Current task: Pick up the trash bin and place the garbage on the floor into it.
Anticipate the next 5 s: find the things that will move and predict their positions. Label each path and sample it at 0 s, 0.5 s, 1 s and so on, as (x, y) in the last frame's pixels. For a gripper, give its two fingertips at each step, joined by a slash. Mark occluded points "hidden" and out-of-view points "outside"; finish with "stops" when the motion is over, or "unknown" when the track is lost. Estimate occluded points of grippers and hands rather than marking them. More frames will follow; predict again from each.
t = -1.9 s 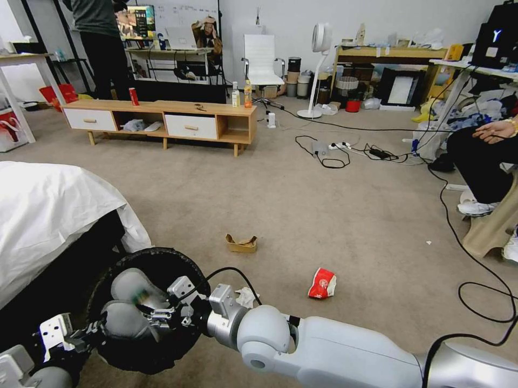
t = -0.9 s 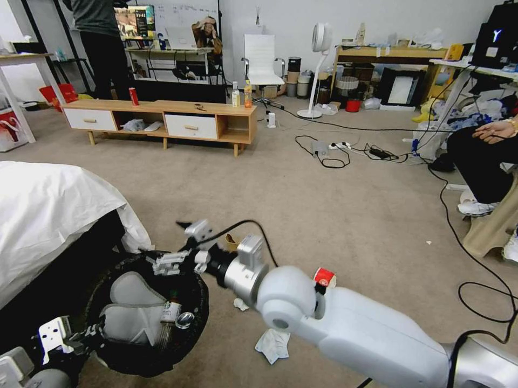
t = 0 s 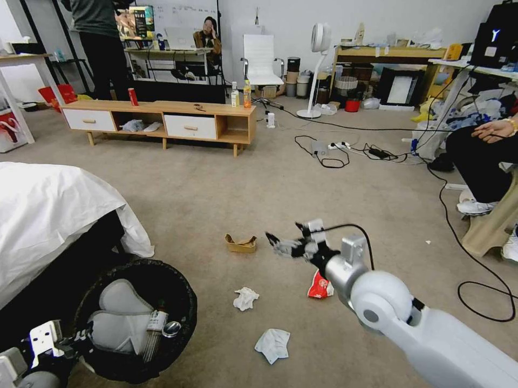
black trash bin: (135, 321) (135, 323) (138, 327) (138, 329) (139, 330) (139, 331) (140, 332) (140, 332) (141, 331) (142, 331) (146, 328)
clear plastic bottle: (155, 332) (155, 334) (157, 337) (157, 339) (157, 340) (157, 341) (157, 342) (158, 343) (159, 342) (160, 342) (164, 339)
light blue face mask: (273, 345) (273, 345) (273, 345) (273, 345) (273, 345) (273, 345) (273, 345) (272, 345) (271, 346) (270, 346) (259, 314)
robot's left gripper: (88, 327)/(89, 326) (88, 329)/(89, 328) (91, 332)/(92, 332) (91, 336)/(92, 335) (91, 336)/(92, 335) (91, 338)/(92, 337) (92, 338)/(93, 337) (93, 339)/(94, 339) (94, 340)/(96, 339) (96, 337)/(98, 336) (97, 333)/(99, 332)
robot's right gripper: (300, 231)/(270, 240) (295, 299)/(266, 310) (280, 335)/(252, 347) (289, 329)/(262, 338) (281, 331)/(255, 340) (281, 332)/(255, 340) (282, 337)/(257, 344) (282, 341)/(264, 347) (279, 344)/(271, 347) (267, 344)/(267, 344) (273, 320)/(273, 320)

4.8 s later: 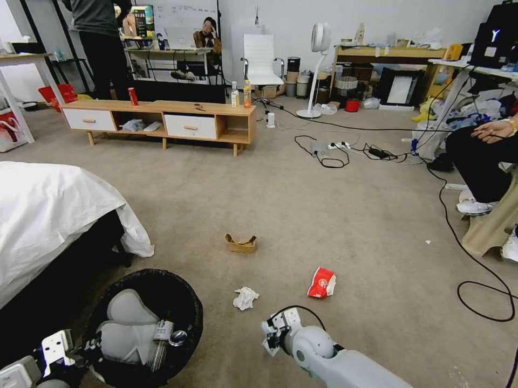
black trash bin: (143, 330) (148, 325) (153, 320) (157, 320) (157, 319) (158, 318) (158, 318) (157, 319) (153, 321) (151, 322) (148, 324)
clear plastic bottle: (162, 341) (167, 336) (172, 331) (174, 329) (174, 328) (175, 328) (175, 327) (174, 328) (171, 330) (169, 331) (167, 334)
light blue face mask: (271, 338) (245, 287) (219, 236) (150, 258) (151, 277) (157, 295) (164, 317) (164, 333) (164, 335) (164, 336) (162, 340)
robot's left gripper: (97, 336)/(98, 335) (101, 328)/(102, 328) (108, 324)/(109, 323) (110, 322)/(112, 321) (111, 320)/(112, 319) (113, 320)/(114, 319) (114, 321)/(115, 320) (112, 322)/(113, 321) (109, 323)/(110, 323) (104, 326)/(105, 325) (102, 330)/(103, 329)
robot's right gripper: (270, 336)/(270, 336) (270, 286)/(270, 286) (218, 231)/(218, 231) (147, 260)/(147, 260) (148, 290)/(148, 290) (162, 302)/(162, 302) (169, 302)/(159, 309) (180, 292)/(149, 317) (178, 276)/(144, 301) (246, 222)/(211, 232) (356, 167)/(321, 167)

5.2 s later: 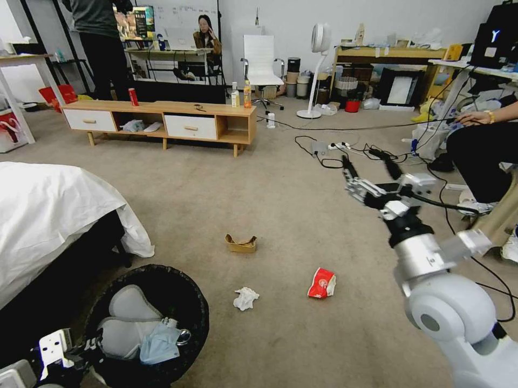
red paper bag: (322, 284) (322, 284) (322, 284) (322, 284) (327, 299) (331, 314) (335, 323) (339, 325) (343, 326) stops
robot's left gripper: (98, 334)/(99, 333) (102, 337)/(103, 336) (104, 334)/(105, 334) (100, 333)/(101, 332) (88, 334)/(89, 333) (87, 336)/(88, 335) (87, 335)/(88, 335) (89, 335)/(90, 335) (90, 337)/(91, 336) stops
robot's right gripper: (396, 159)/(353, 161) (424, 203)/(375, 205) (442, 245)/(387, 241) (443, 259)/(388, 255) stops

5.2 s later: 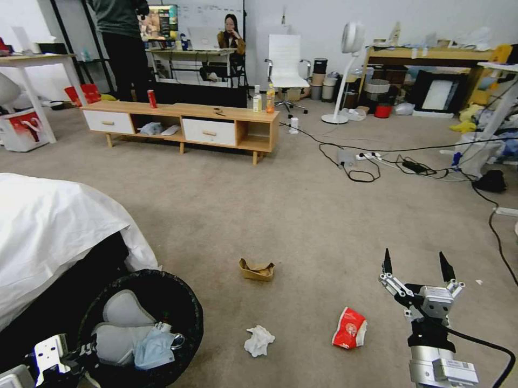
red paper bag: (350, 329) (365, 336) (367, 337) stops
robot's right gripper: (441, 258)/(388, 253) (441, 258)/(388, 253) (442, 259)/(389, 254) (442, 259)/(389, 254) (438, 273)/(392, 264) (394, 323)/(357, 311) (401, 343)/(366, 327) (393, 339)/(362, 321) (390, 347)/(360, 329) (388, 349)/(360, 331) (388, 358)/(361, 340)

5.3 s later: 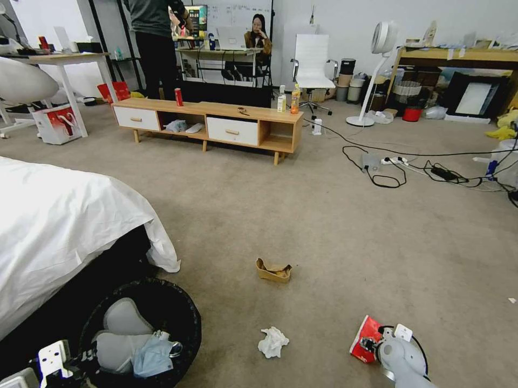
black trash bin: (140, 339) (141, 339) (142, 337) (153, 328) (166, 324) (169, 321) (168, 318) stops
clear plastic bottle: (158, 350) (159, 349) (160, 348) (170, 339) (183, 334) (186, 329) hidden hidden hidden hidden hidden
light blue face mask: (153, 356) (154, 356) (155, 354) (166, 345) (178, 341) (182, 336) (181, 332) (179, 330) (180, 330) (180, 332) (179, 336)
red paper bag: (369, 339) (368, 340) (384, 328) (368, 255) (302, 210) (218, 225) (178, 256) (168, 290) (165, 301) (163, 309) (162, 318)
robot's left gripper: (92, 346)/(93, 345) (93, 345)/(94, 344) (95, 343)/(96, 343) (108, 332)/(109, 332) (122, 326)/(123, 325) (124, 321)/(125, 320) (120, 315)/(121, 315) stops
robot's right gripper: (384, 358)/(363, 344) (373, 349)/(368, 345) (386, 334)/(386, 334) (367, 249)/(366, 249) (294, 214)/(293, 214) (207, 230)/(207, 230) (160, 277)/(160, 278) (172, 297)/(172, 297) (174, 306)/(173, 306) (180, 298)/(165, 308) (198, 287)/(163, 310)

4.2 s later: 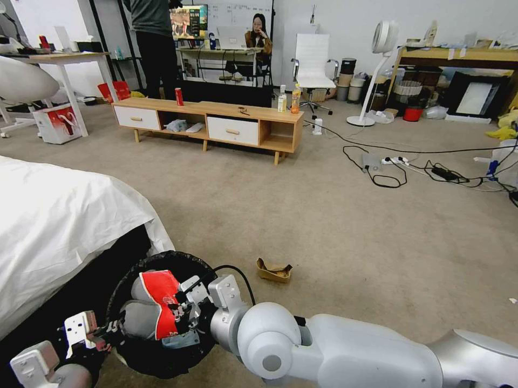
black trash bin: (165, 314) (165, 315) (164, 317) (154, 319) (135, 325) (132, 325) (132, 326) (133, 327) (135, 329) stops
light blue face mask: (180, 330) (180, 333) (178, 336) (169, 337) (152, 344) (150, 344) (151, 344) (151, 346) (154, 347) stops
red paper bag: (163, 304) (163, 313) (160, 321) (150, 324) (132, 331) (129, 332) (129, 333) (131, 335) (134, 335) stops
robot's left gripper: (121, 315)/(122, 314) (121, 316)/(122, 315) (120, 317)/(121, 316) (109, 321)/(110, 320) (84, 330)/(85, 330) (83, 330)/(85, 330) (83, 332)/(85, 332) (85, 334)/(86, 333) (89, 334)/(90, 334) stops
robot's right gripper: (172, 308)/(171, 308) (186, 295)/(164, 309) (204, 279)/(164, 304) (246, 223)/(208, 236) (290, 235)/(257, 244) (273, 297)/(240, 310) (287, 328)/(256, 338) (294, 328)/(267, 335) (291, 332)/(262, 339) (288, 333)/(261, 340) (285, 332)/(258, 339)

